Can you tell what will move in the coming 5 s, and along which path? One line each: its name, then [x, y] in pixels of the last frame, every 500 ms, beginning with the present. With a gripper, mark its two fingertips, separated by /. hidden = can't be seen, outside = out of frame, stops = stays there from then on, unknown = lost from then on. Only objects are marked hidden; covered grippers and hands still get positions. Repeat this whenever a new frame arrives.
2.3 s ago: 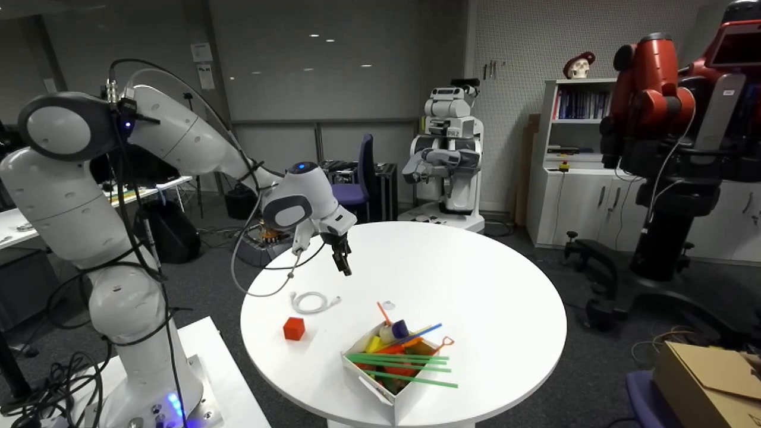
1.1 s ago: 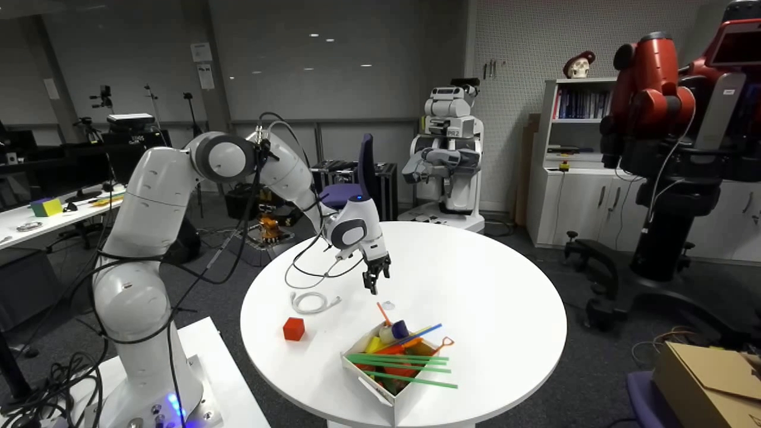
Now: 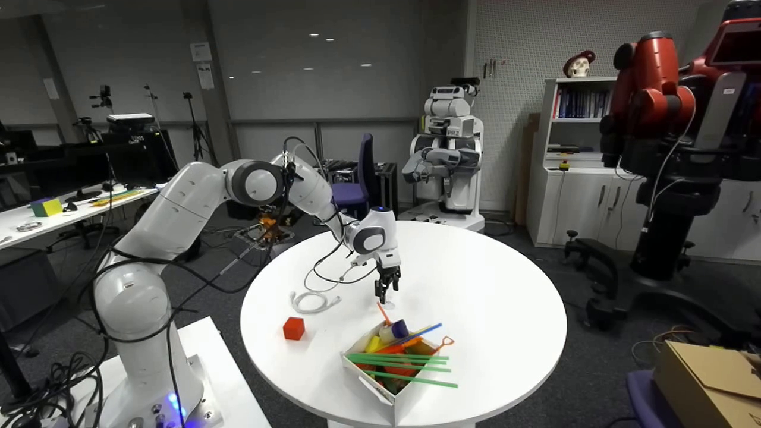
small clear plastic cap: [388, 306] [390, 305] [392, 300] [386, 289] [374, 296] [362, 308] [359, 317] [364, 326] [373, 334] stops
gripper: [384, 304]/[396, 291] [388, 309]/[397, 298] [392, 303]/[395, 300] [387, 292]/[389, 290] [376, 291]/[378, 289] [363, 312]/[364, 309] [357, 321]/[359, 318] [363, 329]/[365, 326] [375, 340]/[376, 337] [373, 344]/[380, 331] [370, 330]/[377, 311]

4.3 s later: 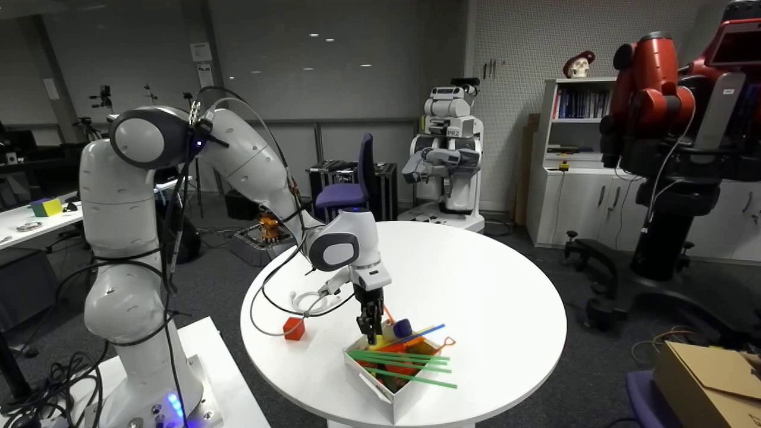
gripper: [374, 344]/[380, 335] [372, 336]/[381, 317] [357, 313]/[360, 295] [331, 303]/[325, 290] [325, 297]/[311, 285] [327, 304]/[311, 293] [331, 314]/[312, 306] [333, 313]/[316, 304] [331, 315]/[318, 307] [327, 313]/[324, 311] [329, 309]/[326, 307]

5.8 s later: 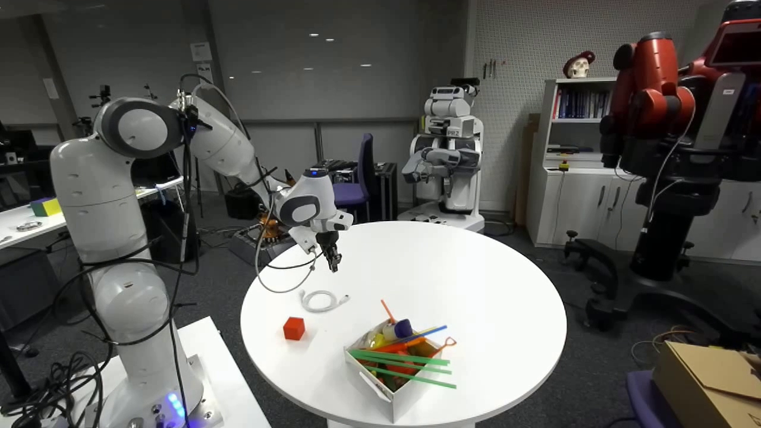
coiled white cable: [320, 301] [320, 301] [320, 301] [320, 301] [320, 301] [320, 301] [321, 301] [324, 298] [329, 285] [353, 281] [377, 276]
gripper: [336, 272]/[334, 269] [330, 290]/[326, 286] [330, 311]/[319, 300] [333, 314]/[322, 302] [334, 313]/[322, 302] [336, 315]/[326, 305] [336, 312]/[330, 307] [335, 308]/[334, 307] [337, 297]/[336, 296] [347, 278]/[346, 277] [380, 282]/[379, 280]

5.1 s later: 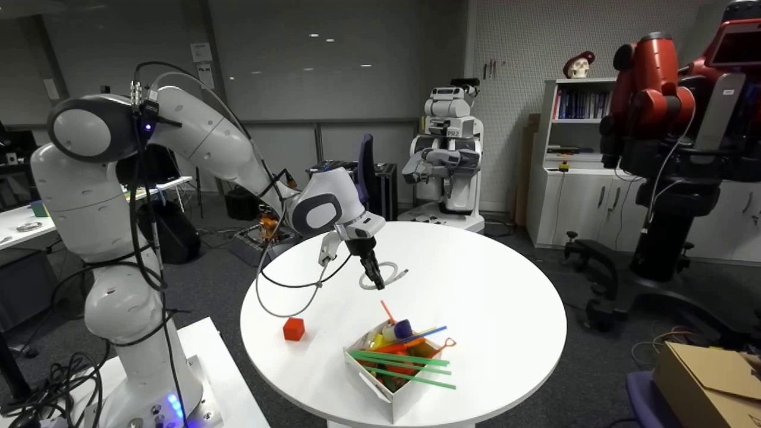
coiled white cable: [380, 276] [384, 305] [388, 334] [388, 348] [387, 361] stops
gripper: [383, 288]/[383, 286] [383, 329]/[383, 327] [392, 352]/[392, 350] [402, 361]/[398, 351] [391, 338]/[382, 325] [340, 325]/[327, 318] [319, 323]/[299, 322] [307, 321]/[282, 317] [302, 322]/[275, 318] [310, 321]/[285, 318] [307, 327]/[284, 323]

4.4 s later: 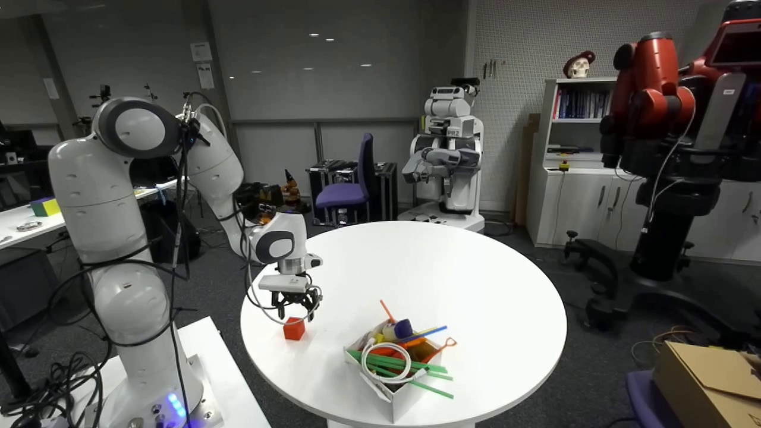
red cube: [294, 328] [294, 328] [295, 327] [309, 317] [343, 290] [373, 290] [390, 316] [389, 333] [390, 350] [388, 361] [388, 361]
gripper: [310, 320]/[284, 318] [308, 326]/[285, 322] [301, 332]/[284, 330] [306, 322]/[294, 319] [337, 290]/[328, 283] [375, 295]/[368, 287] [387, 331]/[385, 323] [378, 350]/[379, 345] [386, 352]/[385, 347] [389, 348]/[388, 341] [389, 344]/[391, 336]

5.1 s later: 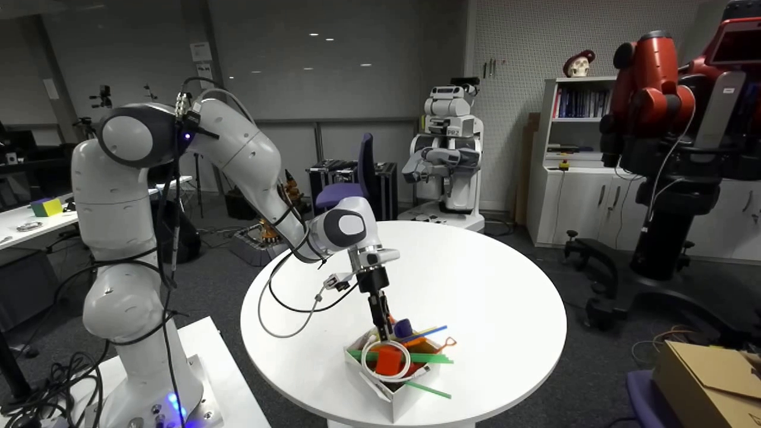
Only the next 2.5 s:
gripper: [388, 343]/[390, 335] [373, 326]/[369, 313] [363, 299]/[349, 289] [340, 279]/[325, 273] [326, 268]/[311, 262] [326, 267]/[310, 260]

